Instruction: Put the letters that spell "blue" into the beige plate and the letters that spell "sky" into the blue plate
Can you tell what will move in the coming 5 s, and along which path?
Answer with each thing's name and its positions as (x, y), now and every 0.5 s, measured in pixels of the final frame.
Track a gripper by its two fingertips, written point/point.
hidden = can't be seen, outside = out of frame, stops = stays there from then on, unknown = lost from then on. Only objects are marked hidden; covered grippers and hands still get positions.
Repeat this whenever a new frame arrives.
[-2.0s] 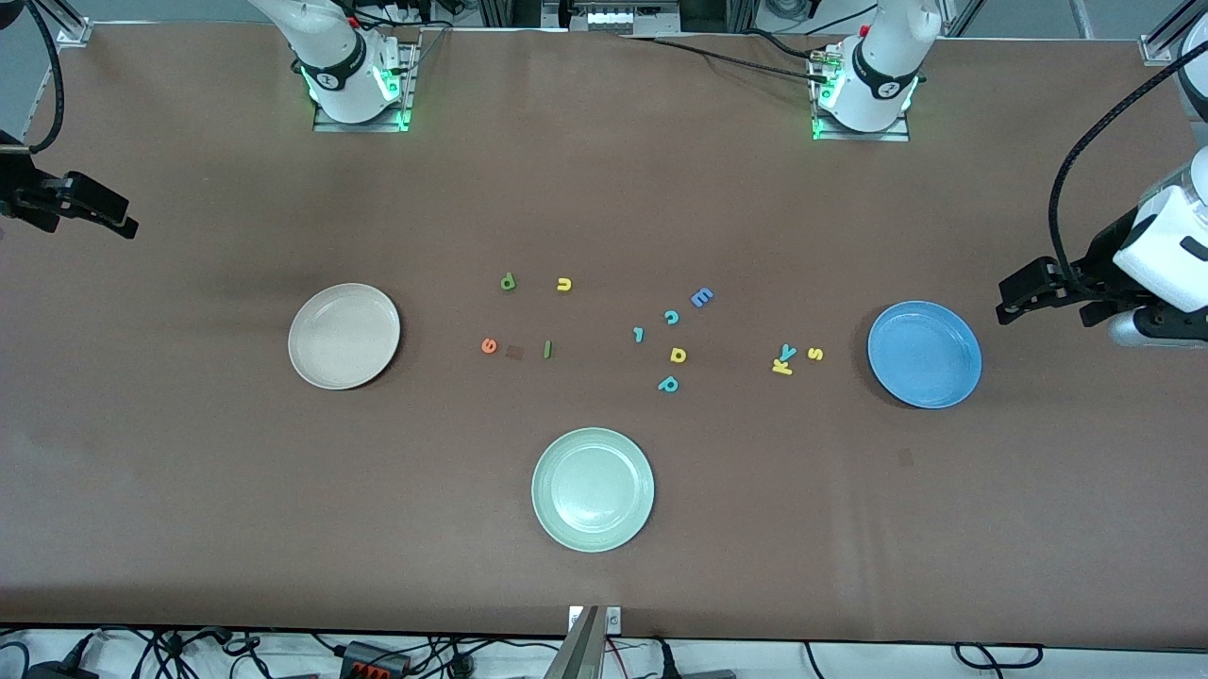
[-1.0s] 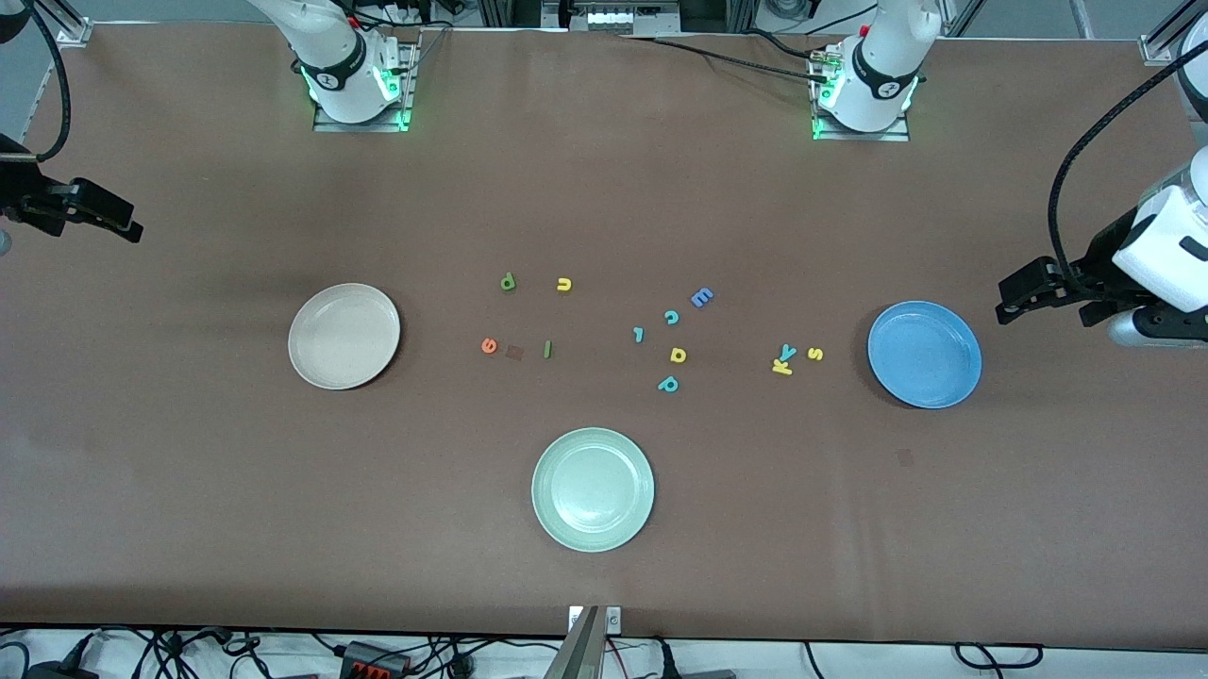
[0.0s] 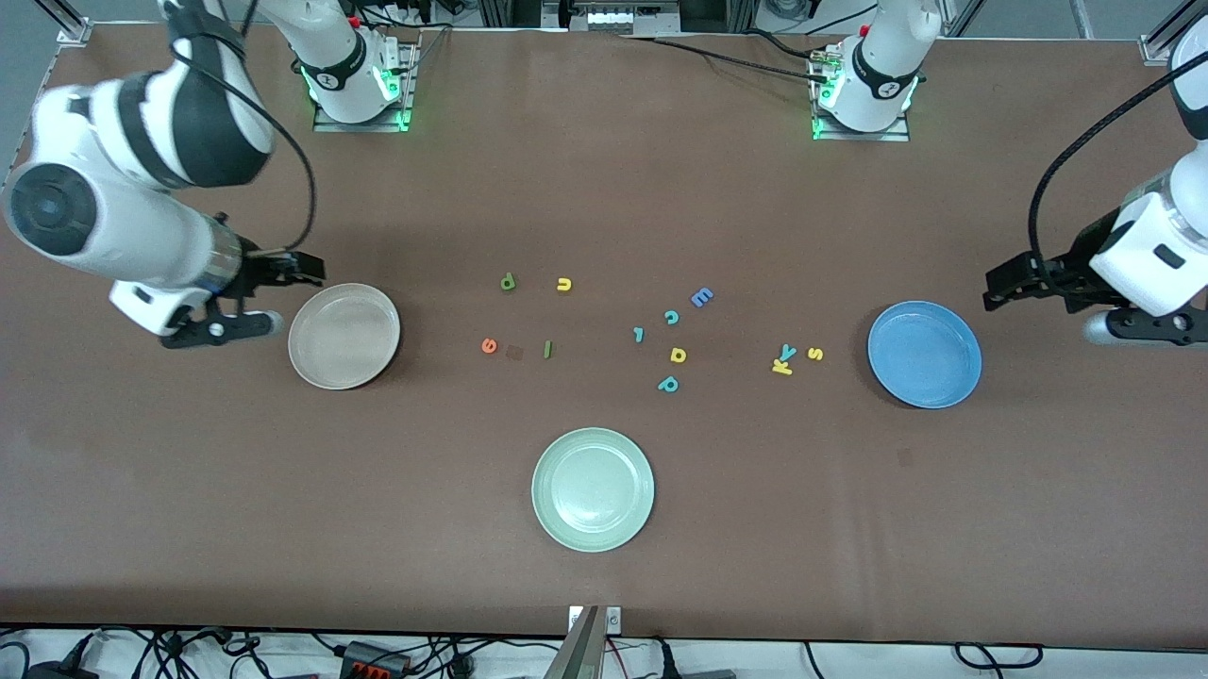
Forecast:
robot's left gripper: (986, 301)/(1061, 304) (924, 307)/(990, 311) (844, 348)/(902, 356) (797, 357)/(845, 375) (774, 357)/(818, 378) (778, 352)/(812, 368) (784, 352)/(795, 358) (814, 347)/(827, 352) (898, 335)/(913, 339) (924, 341)/(948, 346) (858, 338)/(909, 349)
robot's right gripper: (256, 292)/(318, 283) (357, 310)/(413, 299) (420, 307)/(470, 298) (480, 298)/(526, 291) (477, 295)/(522, 289) (481, 293)/(519, 289) (496, 287)/(509, 286) (473, 314)/(486, 313) (364, 354)/(378, 354) (346, 345)/(362, 346) (335, 361)/(384, 360)

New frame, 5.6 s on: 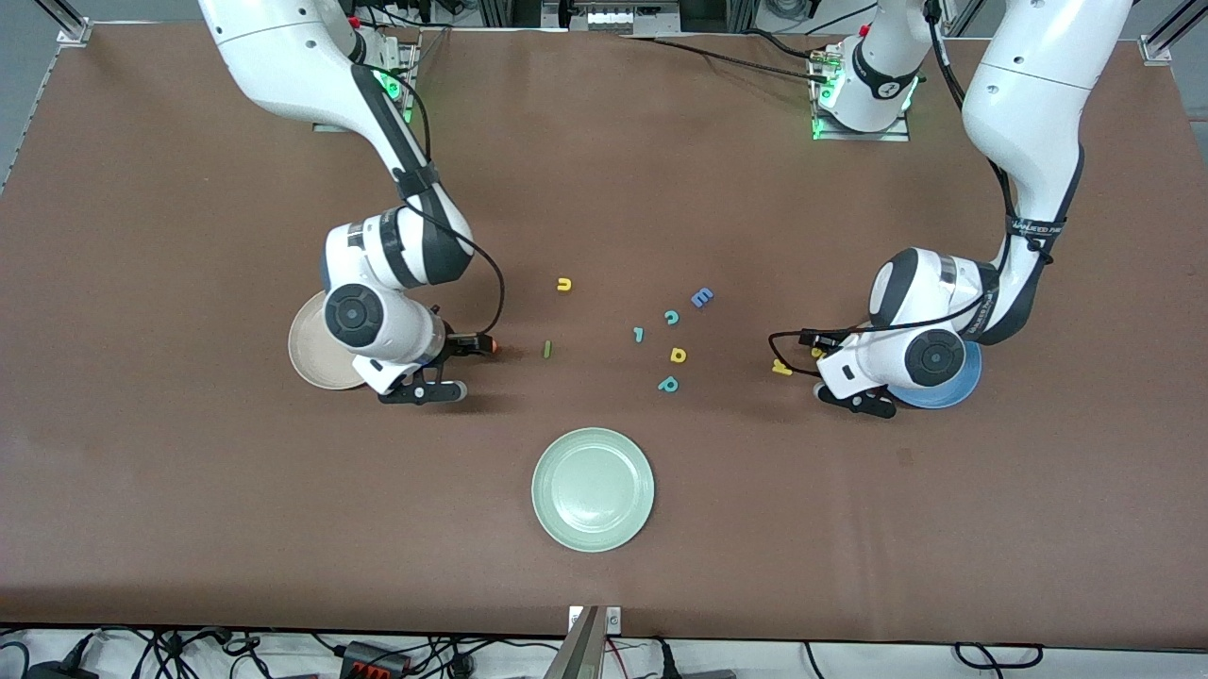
orange letter e: (489, 345) hidden hidden hidden hidden hidden hidden hidden hidden (379, 334) (379, 334)
robot's left gripper: (808, 340)/(855, 353) (802, 347)/(840, 357) (810, 351)/(832, 357) (813, 353)/(827, 358) (825, 356)/(839, 360) (872, 366)/(886, 371) (896, 367)/(910, 373) (893, 367)/(908, 373) (885, 366)/(911, 377) (882, 371)/(922, 388) (881, 371)/(921, 388)
robot's right gripper: (432, 354)/(480, 351) (471, 352)/(510, 353) (472, 350)/(507, 353) (473, 347)/(504, 351) (482, 348)/(497, 350) (460, 356)/(475, 358) (365, 348)/(381, 350) (363, 328)/(383, 331) (390, 345)/(441, 346) (489, 347)/(528, 344) (520, 349)/(554, 350)

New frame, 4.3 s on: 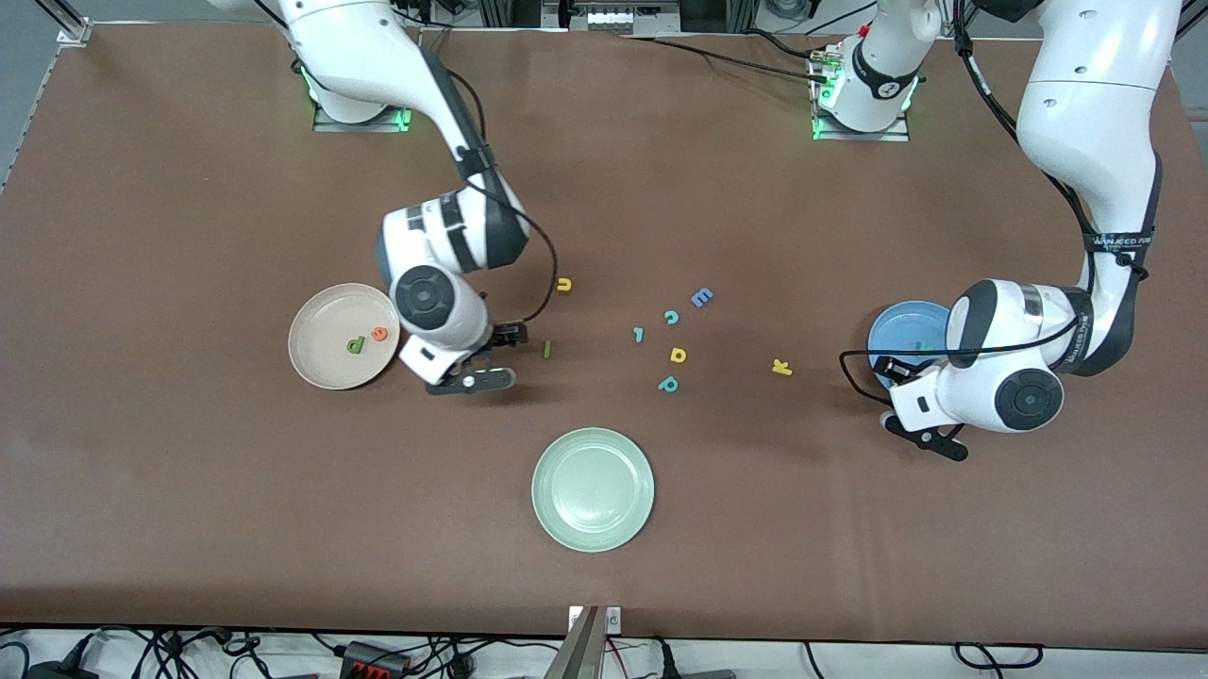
green letter l: (547, 349) hidden hidden hidden hidden hidden hidden hidden hidden (372, 317) (372, 317)
robot's left gripper: (882, 370)/(922, 388) (882, 370)/(922, 388) (853, 373)/(895, 388) (796, 366)/(837, 356) (790, 372)/(814, 348) (772, 376)/(790, 355) (770, 375)/(786, 357) (769, 368)/(778, 360) (812, 358)/(823, 352) (869, 339)/(882, 335) (894, 338)/(921, 331)
robot's right gripper: (461, 347)/(510, 342) (512, 351)/(547, 350) (528, 348)/(556, 349) (546, 346)/(551, 347) (511, 354)/(516, 355) (390, 330)/(395, 331) (357, 312)/(362, 312) (342, 325)/(378, 326) (460, 319)/(512, 315) (519, 290)/(568, 293) (540, 279)/(587, 284)

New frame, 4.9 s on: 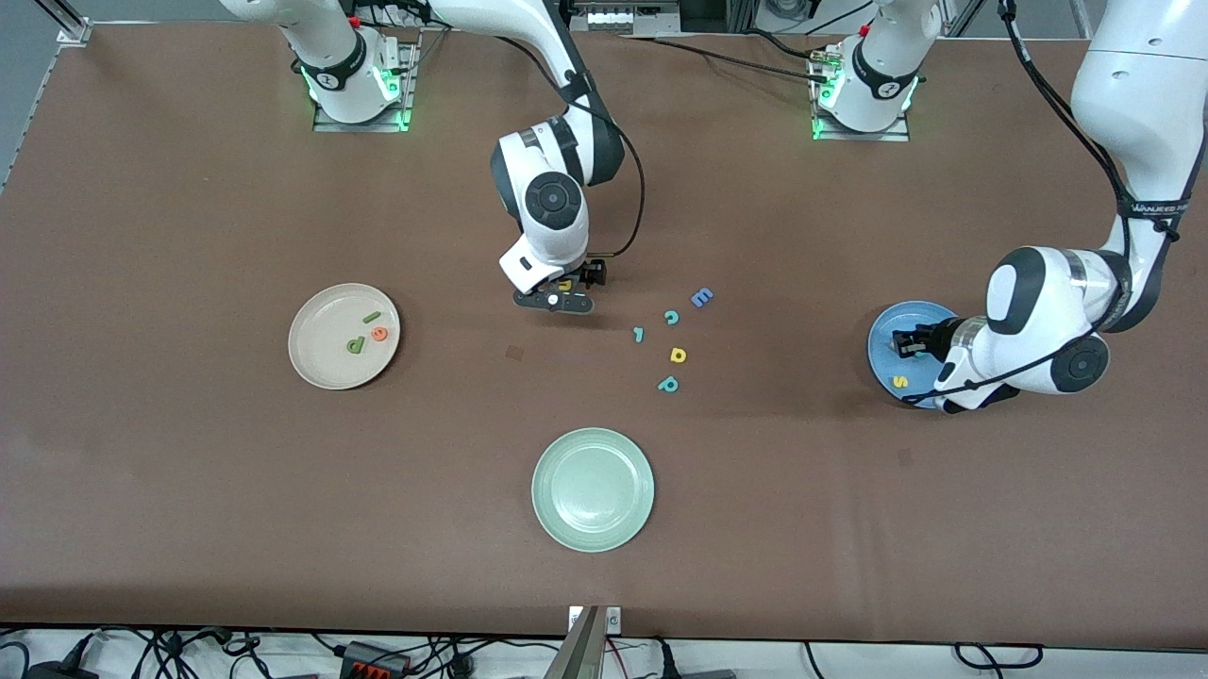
robot's left gripper: (894, 336)/(913, 331) (892, 355)/(943, 345) (897, 340)/(958, 343) (974, 287)/(1048, 300) (1014, 270)/(1093, 280) (999, 275)/(1076, 282) (1017, 281)/(1094, 285) (1020, 296)/(1098, 300) (1030, 299)/(1107, 301) stops
robot's right gripper: (537, 279)/(585, 284) (545, 278)/(588, 282) (551, 282)/(584, 285) (554, 284)/(582, 287) (563, 286)/(576, 287) (524, 323)/(538, 326) (425, 334)/(439, 336) (343, 329)/(357, 329) (320, 326)/(338, 324) (302, 329)/(349, 328) (290, 350)/(339, 347)

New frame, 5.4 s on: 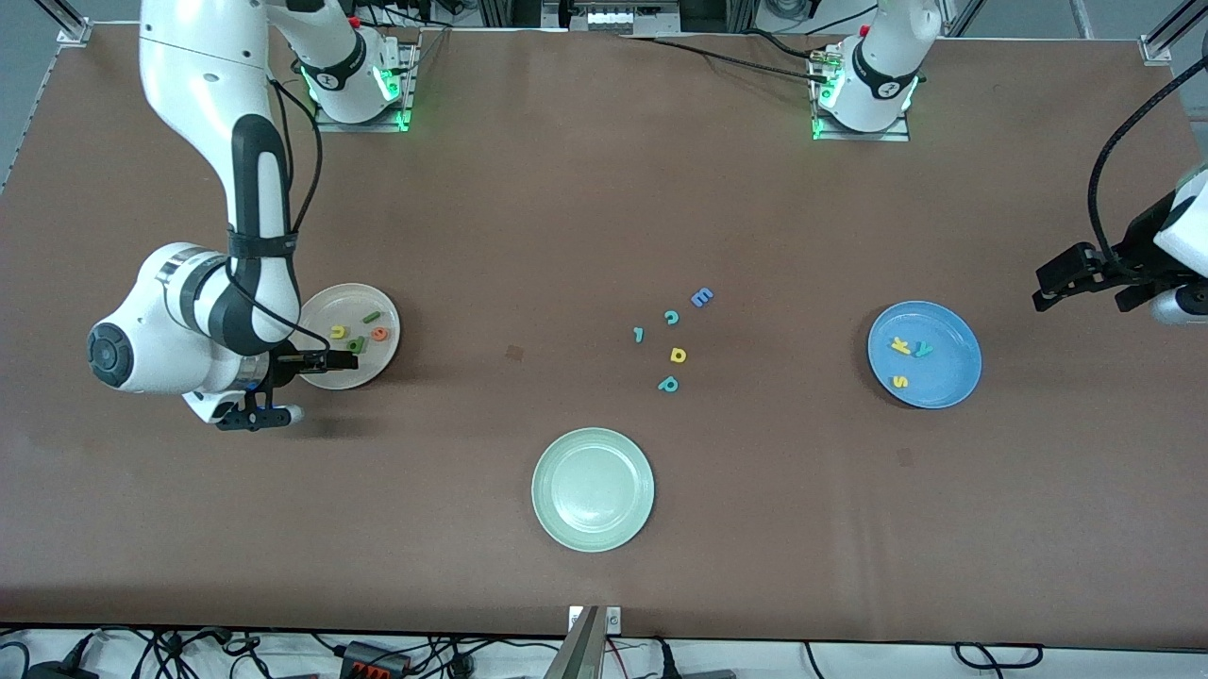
robot's right gripper: (308, 367)/(353, 363) (284, 365)/(338, 361) (178, 347)/(240, 344) (83, 317)/(157, 317) (1, 288)/(83, 291) (18, 280)/(98, 283) (45, 254)/(121, 256) (57, 238)/(131, 241) stops

